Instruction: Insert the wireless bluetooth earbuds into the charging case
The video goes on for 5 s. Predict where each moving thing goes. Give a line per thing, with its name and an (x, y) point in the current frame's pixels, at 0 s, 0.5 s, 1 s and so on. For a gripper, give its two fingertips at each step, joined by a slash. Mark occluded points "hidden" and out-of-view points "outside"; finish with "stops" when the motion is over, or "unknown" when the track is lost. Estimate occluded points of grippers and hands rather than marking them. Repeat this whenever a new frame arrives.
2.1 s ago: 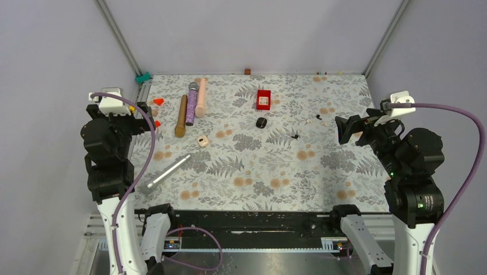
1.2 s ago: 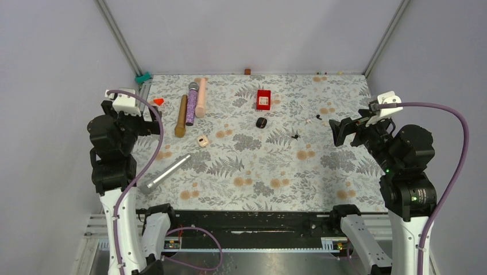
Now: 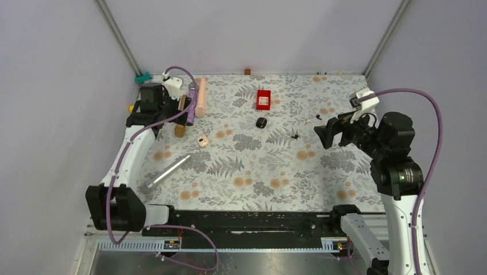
pink charging case: (202, 141) (202, 141) (202, 141) (202, 141) hidden hidden hidden (232, 137) (243, 153) stops
robot's left gripper: (164, 108)/(186, 115) (183, 120)/(202, 128) (194, 129)/(210, 141) (196, 132)/(209, 146) (196, 135)/(207, 148) (200, 138)/(205, 145) (200, 132)/(206, 140) (230, 136)/(235, 148) (240, 147)/(244, 158) stops
robot's right gripper: (315, 126)/(337, 115) (312, 130)/(333, 118) (310, 132)/(331, 120) (310, 133)/(331, 120) (310, 132)/(330, 120) (309, 132)/(330, 119) (306, 130)/(326, 120) (282, 130)/(297, 124) (255, 133)/(265, 134) (242, 142)/(248, 142) (242, 149)/(247, 148)

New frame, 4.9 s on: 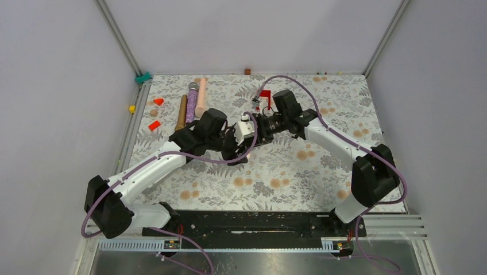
pink charging case: (247, 155) (247, 155) (247, 155) (249, 156) (257, 148) (264, 165) (265, 167) (265, 164) (267, 159) stops
robot's left gripper: (243, 149)/(248, 160) (243, 148)/(247, 160) (243, 148)/(247, 159) (239, 141)/(247, 162) (226, 125)/(232, 151) (253, 143)/(244, 168) (265, 159)/(252, 179) (265, 166)/(256, 180) (271, 164)/(264, 175) (272, 164)/(269, 170) (273, 163)/(270, 169)
robot's right gripper: (241, 147)/(246, 147) (243, 152)/(248, 151) (244, 153)/(246, 153) (246, 154)/(248, 153) (260, 151)/(261, 148) (269, 168)/(268, 164) (270, 171)/(269, 167) (270, 167)/(270, 163) (270, 162)/(271, 158) stops

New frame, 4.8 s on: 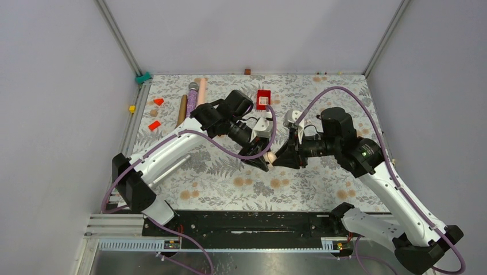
robot's right gripper: (273, 161)/(273, 157) (272, 161)/(273, 157) (273, 162)/(274, 158) (275, 164)/(276, 160) (275, 165)/(275, 160) (275, 165)/(276, 161) (275, 167)/(276, 159) (277, 166)/(281, 147) (272, 166)/(276, 147) (271, 166)/(277, 145) (279, 157)/(289, 135)

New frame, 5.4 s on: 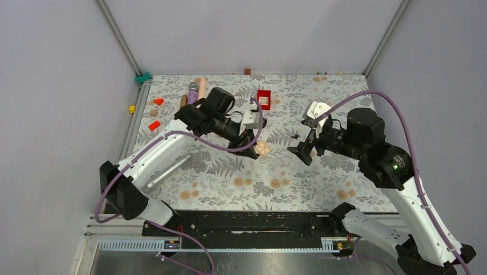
pink charging case: (262, 148) (242, 144) (229, 140) (229, 140) (229, 140) stops
robot's left gripper: (259, 152)/(258, 157) (237, 150)/(237, 155) (228, 143)/(229, 148) stops
robot's right gripper: (287, 147)/(301, 122) (292, 123)/(311, 110) (288, 126)/(307, 121) (292, 124)/(312, 120) (304, 114)/(323, 107) (315, 116)/(333, 109) (320, 116)/(336, 113) (311, 114)/(326, 112) (311, 121)/(325, 122) (308, 129)/(322, 132) (318, 126)/(335, 122)

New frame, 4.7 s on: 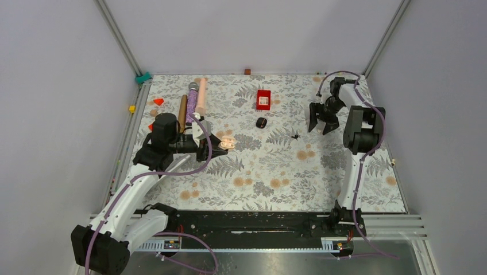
pink charging case: (227, 143) (227, 143) (227, 143) (227, 144) (227, 144) (227, 144) (227, 144) (229, 146) (236, 153) (240, 159) (233, 157)
pale pink earbud: (309, 121) hidden hidden hidden hidden hidden hidden hidden hidden (272, 201) (272, 201)
robot's left gripper: (227, 146)/(228, 151) (227, 146)/(228, 151) (227, 146)/(228, 151) (227, 147)/(228, 152) (227, 147)/(227, 152) (227, 147)/(227, 152) (227, 147)/(227, 152) (228, 147)/(229, 152) (236, 155)/(236, 160) (241, 163)/(240, 168) (233, 160)/(232, 165)
robot's right gripper: (309, 131)/(323, 134) (316, 129)/(331, 120) (318, 130)/(328, 120) (318, 132)/(324, 124) (318, 133)/(323, 127) (319, 132)/(321, 129) (318, 131)/(320, 128) (310, 121)/(312, 118) (290, 142)/(291, 138) (276, 169)/(275, 164) (284, 182)/(285, 172)

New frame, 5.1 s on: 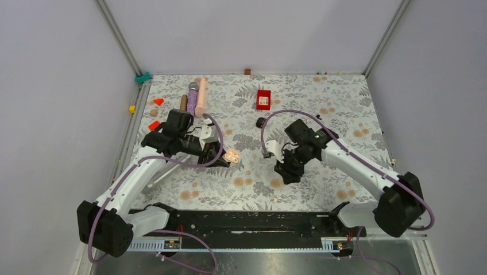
pink charging case: (231, 156) (228, 154) (227, 154) (225, 155) (224, 155) (227, 155) (234, 161) (233, 164) (235, 165) (236, 161) (236, 159)
pale pink earbud: (272, 201) (272, 201) hidden hidden hidden (266, 193) stops
robot's left gripper: (231, 160)/(230, 165) (227, 157)/(227, 162) (227, 157)/(226, 162) (226, 157)/(226, 162) (223, 154)/(223, 160) (228, 157)/(227, 162) (235, 162)/(234, 167) (236, 166)/(235, 171) (235, 170)/(233, 174) (234, 164)/(233, 168) (234, 163)/(234, 167)
robot's right gripper: (285, 183)/(285, 174) (278, 198)/(278, 185) (275, 202)/(276, 187) (269, 196)/(270, 181) (266, 195)/(260, 179) (254, 177)/(252, 158) (240, 166)/(243, 148) (237, 166)/(241, 150) (245, 154)/(252, 136) (253, 170)/(256, 151) (241, 163)/(247, 147)

